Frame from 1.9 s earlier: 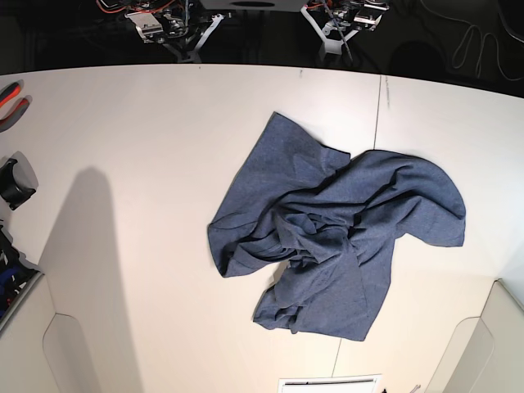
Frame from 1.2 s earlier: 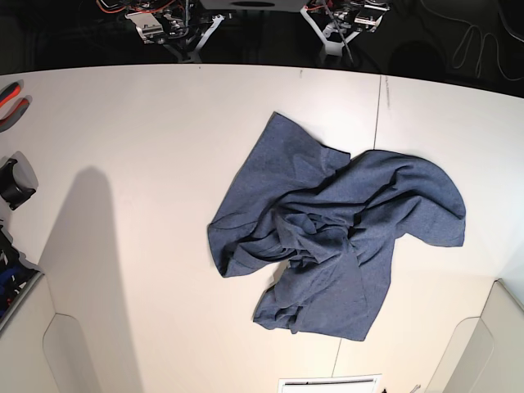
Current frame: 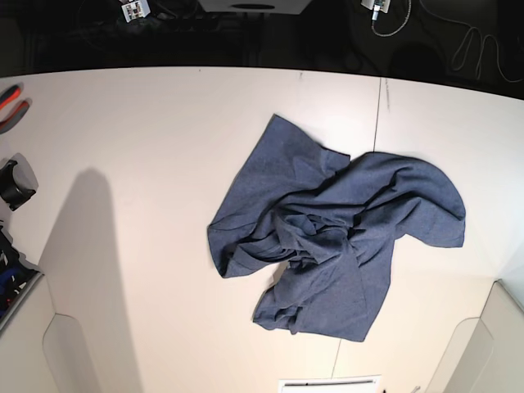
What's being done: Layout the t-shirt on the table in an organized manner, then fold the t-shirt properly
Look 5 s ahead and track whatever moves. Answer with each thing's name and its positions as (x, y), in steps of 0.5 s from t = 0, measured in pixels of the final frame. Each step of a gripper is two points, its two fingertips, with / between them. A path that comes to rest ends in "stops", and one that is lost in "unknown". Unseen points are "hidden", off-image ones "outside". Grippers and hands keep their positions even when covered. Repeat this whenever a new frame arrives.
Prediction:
robot's left gripper: outside (396, 14)/(395, 14) (460, 120)/(460, 119) (399, 166)/(398, 165) (385, 169)/(367, 160) (385, 169)/(367, 160) (387, 197)/(368, 191) (310, 235)/(293, 231) (295, 250)/(277, 245) (300, 239)/(280, 235) (312, 258)/(291, 253)
robot's right gripper: outside (86, 30)/(85, 30) (51, 158)/(51, 158) (103, 203)/(97, 205) (186, 186)/(165, 203) (237, 178)/(221, 200) (166, 265)/(151, 284) (149, 267)/(137, 286) (165, 281)/(152, 299) (204, 275)/(194, 295) (177, 275)/(167, 293)

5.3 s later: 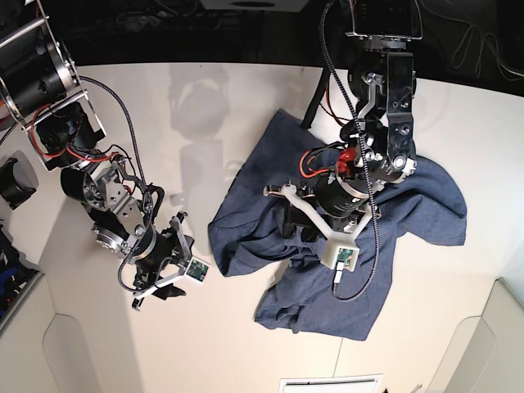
robot's left gripper: (305, 241)/(284, 238) (312, 237)/(291, 234) (314, 234)/(294, 232) (300, 235)/(298, 235) (304, 270)/(303, 270) (301, 269)/(299, 269) (301, 269)/(299, 269) (301, 269)/(299, 269) (310, 269)/(308, 269) stops
robot's right gripper: (184, 278)/(175, 297) (201, 280)/(192, 298) (203, 280)/(193, 299) (202, 280)/(192, 298) (214, 278)/(196, 296) (190, 301)/(169, 317) (216, 275)/(201, 296) (221, 291)/(221, 291) (221, 311)/(216, 317) (211, 272)/(195, 293) (232, 263)/(222, 281)

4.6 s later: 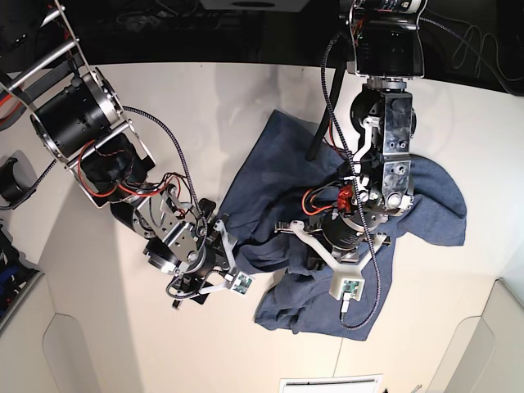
blue t-shirt: (329, 225) (330, 225) (330, 226) (336, 225) (350, 222) (358, 219) (332, 226) (301, 235) (293, 233) stops
robot's left gripper: (310, 269)/(308, 269) (310, 269)/(308, 268) (310, 269)/(308, 269) (324, 266)/(322, 266) (363, 294)/(361, 294) (353, 345)/(351, 345) (224, 355)/(223, 355) (174, 322)/(155, 310) (213, 324)/(212, 323) (342, 266)/(341, 265) (349, 233)/(348, 233)
robot's right gripper: (219, 266)/(204, 289) (235, 271)/(235, 271) (231, 302)/(230, 302) (225, 264)/(225, 264) (264, 181)/(264, 181) (377, 151)/(377, 151) (324, 148)/(324, 149) (282, 170)/(282, 170) (258, 253)/(238, 271) (274, 287)/(258, 301) (250, 256)/(230, 274)

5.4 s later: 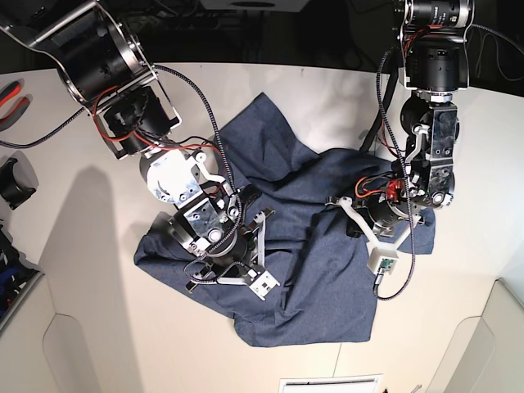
blue t-shirt: (291, 233) (291, 233) (290, 233) (287, 233) (279, 230) (267, 223) (267, 223) (267, 223) (267, 223) (261, 228) (255, 235)
robot's right gripper: (243, 272)/(237, 277) (231, 274)/(226, 278) (252, 254)/(229, 272) (216, 279)/(215, 280) (154, 229)/(153, 229) (138, 199)/(119, 218) (178, 290)/(158, 304) (267, 274)/(247, 293) (258, 255)/(242, 276) (236, 266)/(236, 266) (222, 297)/(221, 297)

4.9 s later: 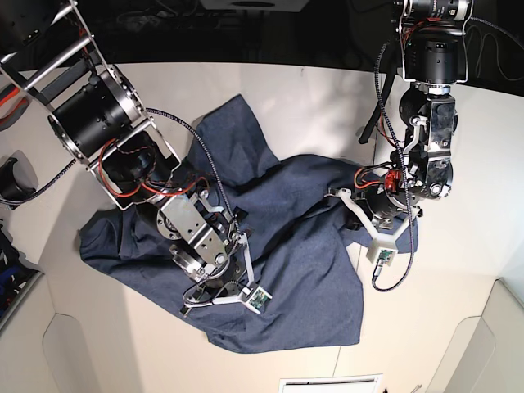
blue t-shirt: (255, 234) (255, 235) (266, 229) (284, 221) (294, 220) stops
robot's left gripper: (348, 228)/(347, 227) (322, 203)/(321, 203) (355, 171)/(355, 171) (372, 163)/(372, 162) (398, 140)/(397, 140) stops
robot's right gripper: (223, 293)/(223, 294) (221, 296)/(221, 297) (210, 298)/(210, 299) (183, 344)/(182, 344) (182, 390)/outside (162, 386)/outside (190, 320)/(190, 320) (186, 254)/(173, 264) (201, 243)/(189, 250) (198, 238)/(186, 246) (198, 234)/(197, 235)

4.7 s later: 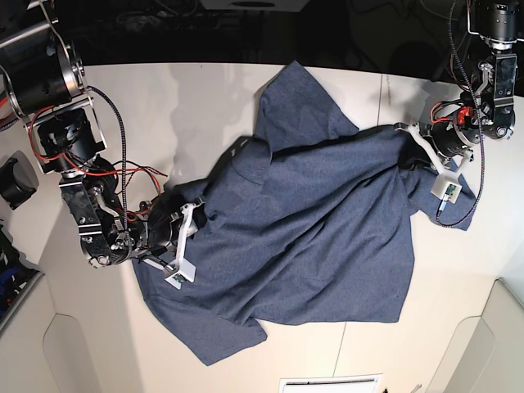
blue t-shirt: (296, 219) (293, 218) (287, 217) (286, 217) (286, 217) (286, 217) (286, 217) (281, 212) (276, 207) stops
robot's left gripper: (398, 142)/(397, 141) (398, 142)/(397, 141) (398, 142)/(398, 141) (398, 141)/(397, 141) (398, 141)/(397, 141) (398, 141)/(397, 141) (398, 142)/(397, 141) (398, 141)/(397, 141) (398, 142)/(397, 141) (399, 150)/(399, 150) (403, 204)/(402, 204)
robot's right gripper: (196, 226)/(183, 234) (189, 231)/(188, 232) (150, 200)/(144, 204) (155, 189)/(152, 191) (208, 204)/(208, 204) (177, 163)/(177, 163) (223, 209)/(223, 209) (196, 150)/(196, 150) (162, 149)/(162, 149) (150, 188)/(150, 188) (185, 169)/(185, 169)

